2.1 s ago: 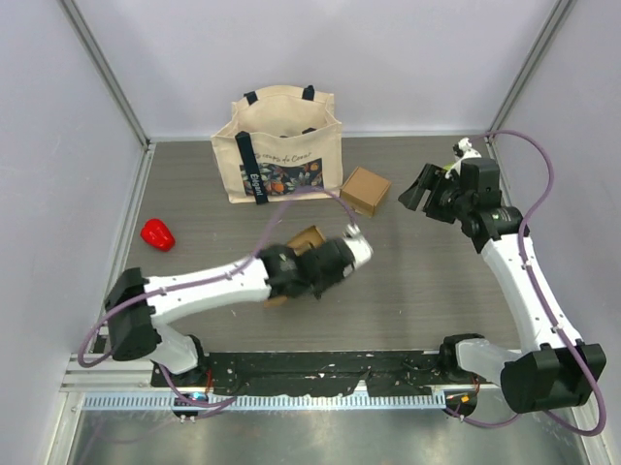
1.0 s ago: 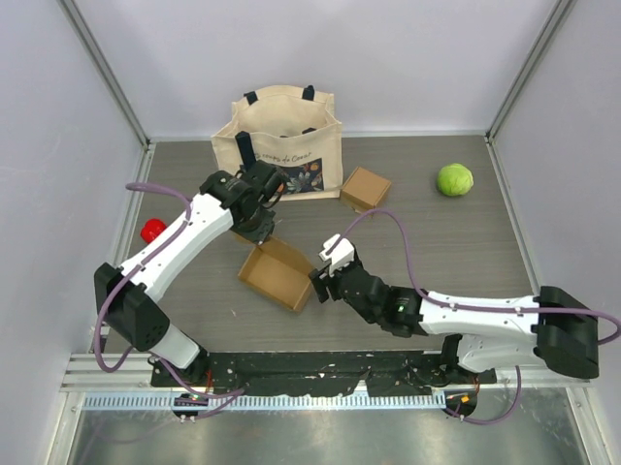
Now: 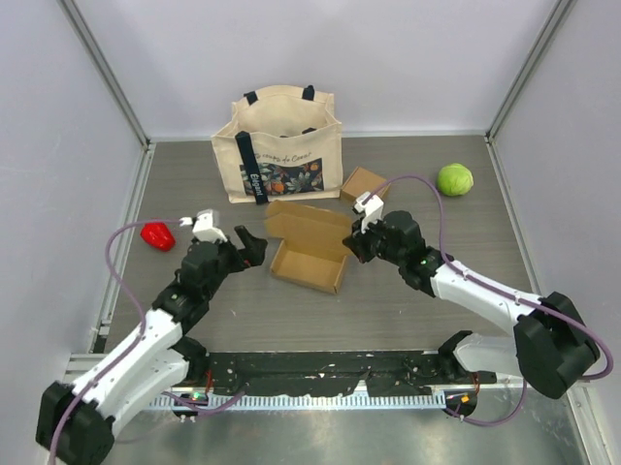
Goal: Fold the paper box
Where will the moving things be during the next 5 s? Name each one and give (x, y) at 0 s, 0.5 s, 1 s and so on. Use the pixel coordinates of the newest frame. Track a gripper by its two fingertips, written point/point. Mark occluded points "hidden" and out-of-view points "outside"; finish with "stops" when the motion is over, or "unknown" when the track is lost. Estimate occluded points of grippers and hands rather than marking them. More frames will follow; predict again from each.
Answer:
brown cardboard box with hinged lid: (309, 246) (307, 252) (308, 253) (310, 249) (309, 248) (308, 230) (309, 224) (313, 225) (318, 236) stops
robot's left gripper: (236, 246)/(264, 240) (266, 227)/(283, 227) (272, 240)/(282, 240) (275, 240)/(275, 240) (278, 237)/(278, 237) (274, 239)/(274, 239) (279, 241)/(279, 241) (283, 248)/(283, 248) (283, 259)/(283, 259) stops
robot's right gripper: (344, 241)/(345, 241) (341, 244)/(341, 244) (343, 242)/(343, 242) (345, 238)/(346, 238) (346, 233)/(349, 233) (330, 241)/(353, 240) (346, 235)/(363, 228) (336, 215)/(349, 205) (336, 213)/(346, 203) (333, 204)/(341, 195) (339, 219)/(341, 217)

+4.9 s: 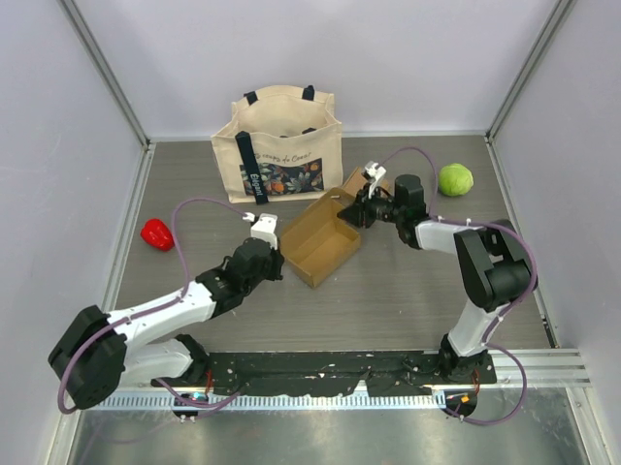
brown cardboard box with hinged lid: (320, 237) (322, 240) (323, 242) (320, 244) (318, 249) (320, 251) (327, 246) (328, 249) (329, 252) (327, 255) (325, 256)
robot's left gripper: (282, 257)/(283, 258) (286, 256)/(290, 256) (285, 253)/(287, 253) (286, 249)/(287, 249) (287, 243)/(289, 243) (290, 246)/(290, 245) (292, 246)/(292, 246) (294, 246)/(295, 246) (295, 245)/(295, 245) (296, 246)/(296, 246) (295, 248)/(303, 247)
robot's right gripper: (337, 215)/(340, 212) (339, 219)/(339, 218) (344, 226)/(344, 225) (346, 232)/(347, 231) (346, 241)/(347, 241) (346, 244)/(358, 243) (374, 213)/(402, 215) (353, 201)/(368, 215) (353, 224)/(368, 238) (351, 228)/(361, 247) (354, 229)/(358, 244)

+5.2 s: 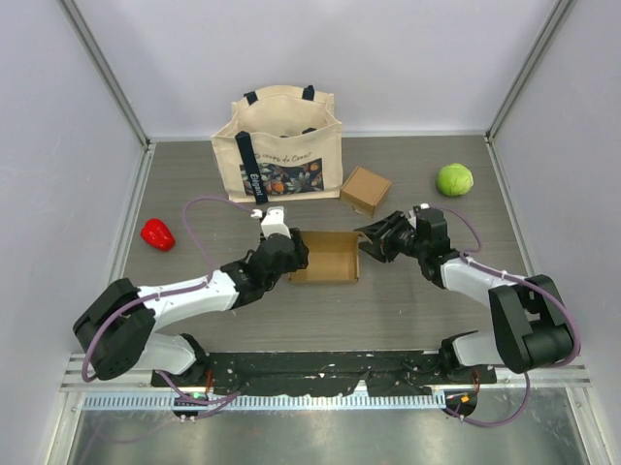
brown cardboard box with hinged lid: (325, 257) (323, 263) (322, 266) (322, 266) (323, 267) (321, 265) (318, 265) (316, 269) (315, 273) (314, 276) (315, 271)
robot's left gripper: (293, 249)/(307, 248) (278, 259)/(302, 260) (247, 249)/(270, 238) (276, 253)/(287, 235) (285, 262)/(296, 244) (292, 255)/(301, 241) (288, 271)/(296, 262) (274, 277)/(292, 267) (273, 283)/(289, 275) (273, 292)/(285, 286) (264, 284)/(284, 271)
robot's right gripper: (354, 232)/(357, 244) (353, 234)/(357, 244) (350, 226)/(359, 238) (350, 230)/(362, 242) (348, 237)/(360, 249) (343, 235)/(353, 249) (342, 253)/(352, 263) (339, 258)/(351, 264) (340, 259)/(355, 262) (341, 268)/(349, 268) (346, 263)/(349, 264)

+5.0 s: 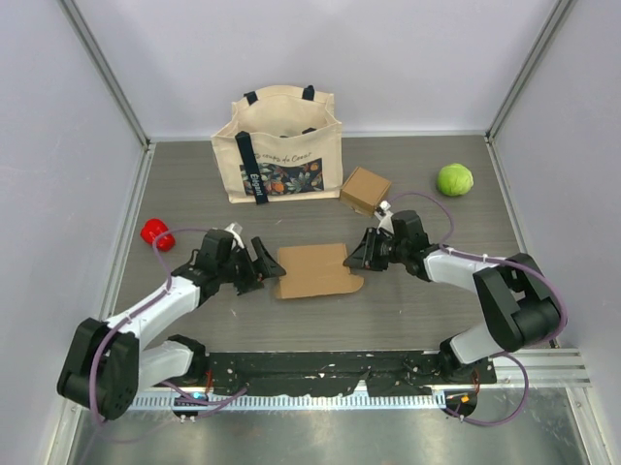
brown cardboard box with hinged lid: (315, 271) (315, 268) (317, 260) (308, 274) (306, 287) (310, 289) (319, 289) (321, 285) (322, 282) stops
robot's left gripper: (264, 284)/(284, 271) (283, 277)/(298, 263) (292, 270)/(300, 258) (292, 283)/(296, 265) (285, 299)/(288, 277) (287, 298)/(288, 275) (267, 282)/(270, 251) (260, 264)/(273, 257) (272, 255)/(287, 256) (280, 256)/(291, 257) (289, 258)/(292, 258)
robot's right gripper: (346, 263)/(349, 264) (348, 262)/(350, 263) (348, 258)/(353, 261) (314, 257)/(336, 237) (308, 305)/(314, 272) (303, 297)/(307, 270) (313, 294)/(317, 273) (316, 283)/(322, 264) stops

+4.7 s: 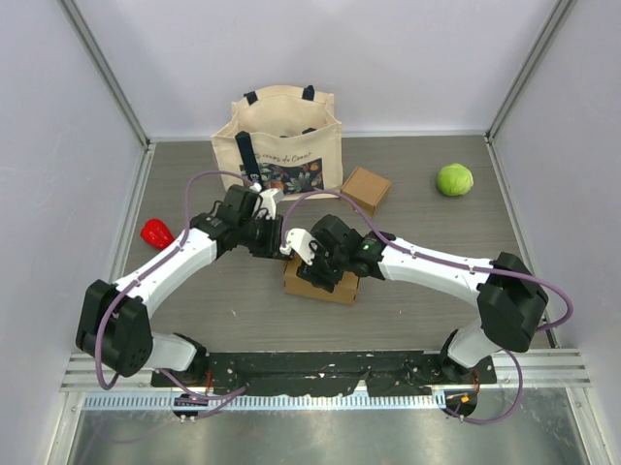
robot's left gripper: (287, 256)/(291, 257) (288, 258)/(293, 258) (286, 262)/(295, 262) (290, 264)/(291, 264) (287, 266)/(289, 266) (289, 272)/(290, 272) (290, 275)/(292, 276) (292, 277)/(294, 277) (292, 277)/(293, 278) (286, 280)/(286, 280) (287, 280)/(287, 280)
robot's right gripper: (315, 285)/(321, 266) (315, 285)/(321, 266) (315, 285)/(320, 266) (316, 286)/(321, 267) (315, 285)/(321, 267) (331, 270)/(358, 253) (359, 274)/(382, 268) (358, 284)/(379, 279) (351, 275)/(365, 273) stops

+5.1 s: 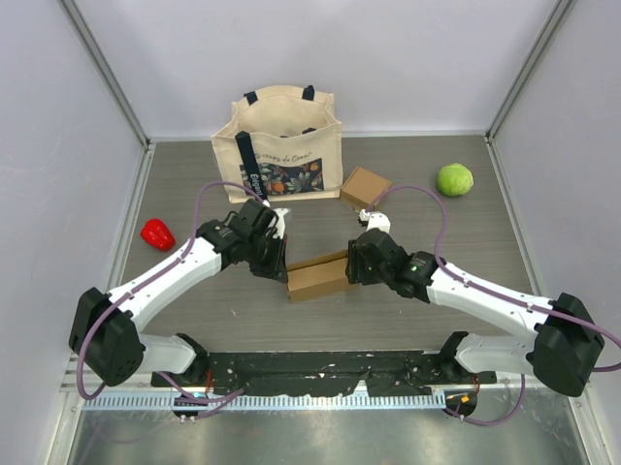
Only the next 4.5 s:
brown cardboard box with hinged lid: (321, 276) (324, 275) (324, 275) (325, 275) (327, 274) (329, 277) (332, 283) (333, 284) (336, 285) (339, 286)
robot's left gripper: (287, 280)/(287, 280) (289, 279)/(289, 279) (289, 279)/(289, 279) (289, 279)/(289, 279) (291, 280)/(291, 280) (294, 283)/(294, 283) (296, 286)/(296, 286) (292, 285)/(292, 285) (296, 285)/(296, 285) (304, 289)/(304, 289)
robot's right gripper: (347, 272)/(362, 270) (349, 270)/(371, 266) (355, 253)/(371, 246) (353, 251)/(363, 246) (357, 247)/(357, 247) (357, 255)/(357, 255) (359, 260)/(359, 260) (351, 251)/(351, 251) (360, 257)/(360, 257) (369, 266)/(371, 265)

